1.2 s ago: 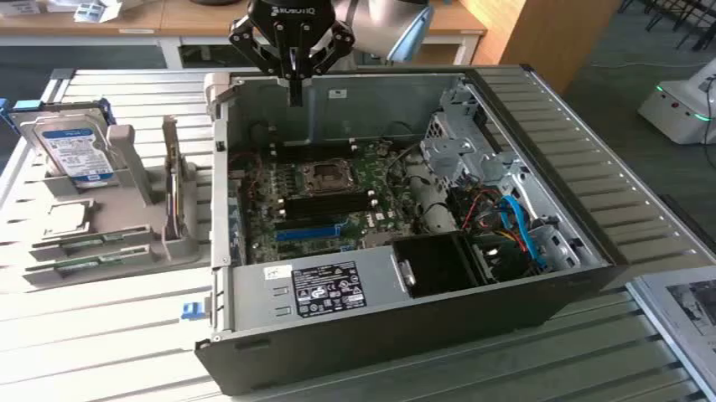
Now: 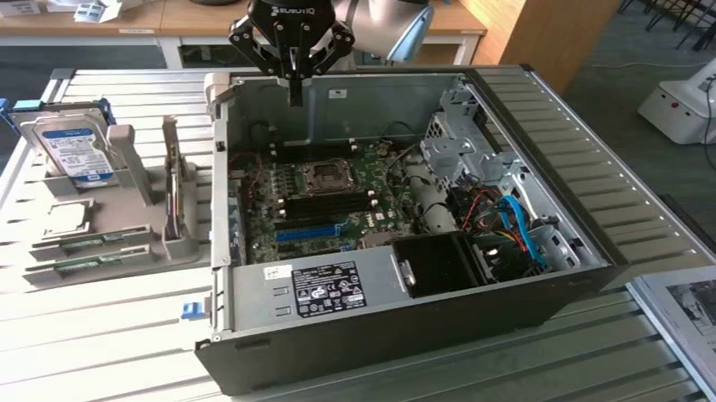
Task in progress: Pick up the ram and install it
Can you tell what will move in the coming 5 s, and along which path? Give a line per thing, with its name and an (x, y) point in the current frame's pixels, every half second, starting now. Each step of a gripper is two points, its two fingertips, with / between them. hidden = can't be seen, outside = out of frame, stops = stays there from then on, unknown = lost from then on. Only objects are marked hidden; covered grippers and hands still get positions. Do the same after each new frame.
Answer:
black Robotiq gripper: (293, 105)/(300, 105) (284, 105)/(291, 105) (275, 106)/(282, 106) (266, 106)/(272, 106) (256, 107)/(263, 107) (248, 107)/(255, 107) (232, 108)/(238, 108) (216, 109)/(223, 109) (200, 111)/(208, 109) (183, 111)/(191, 110) (167, 112)/(175, 111)

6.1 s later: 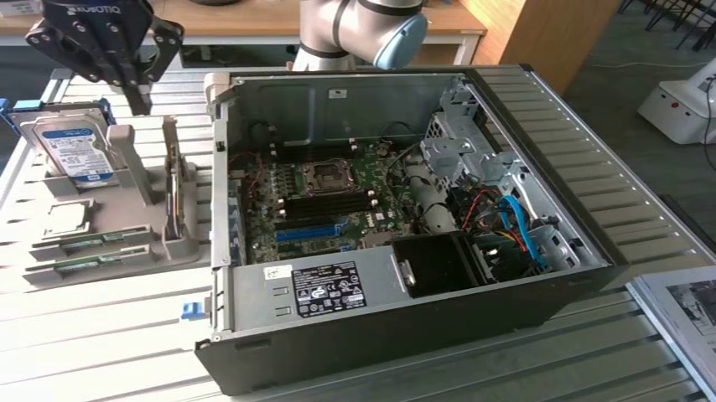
black Robotiq gripper: (138, 114)/(145, 113) (126, 115)/(134, 114) (114, 116)/(121, 115) (100, 117)/(108, 115) (86, 117)/(94, 116) (74, 118)/(82, 117) (61, 119)/(69, 117) (49, 119)/(56, 118) (38, 120)/(46, 119) (30, 121)/(37, 120) (21, 122)/(29, 120)

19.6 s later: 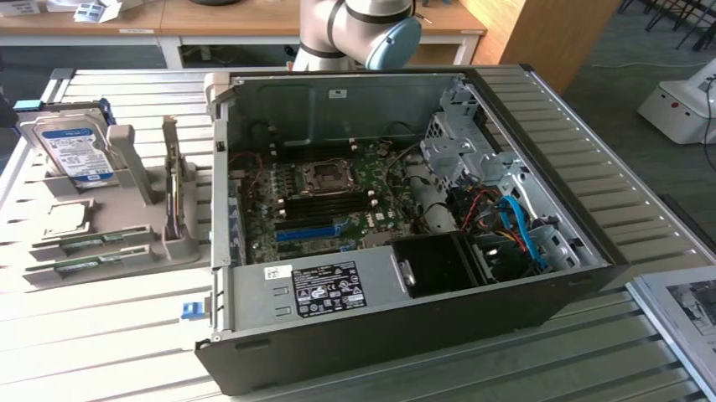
black Robotiq gripper: (12, 126)/(16, 121) (13, 126)/(16, 121) (15, 127)/(18, 122) (17, 130)/(20, 124) (18, 131)/(21, 126) (19, 133)/(22, 128) (20, 135)/(23, 130) (19, 137)/(22, 132) (18, 139)/(21, 134) stops

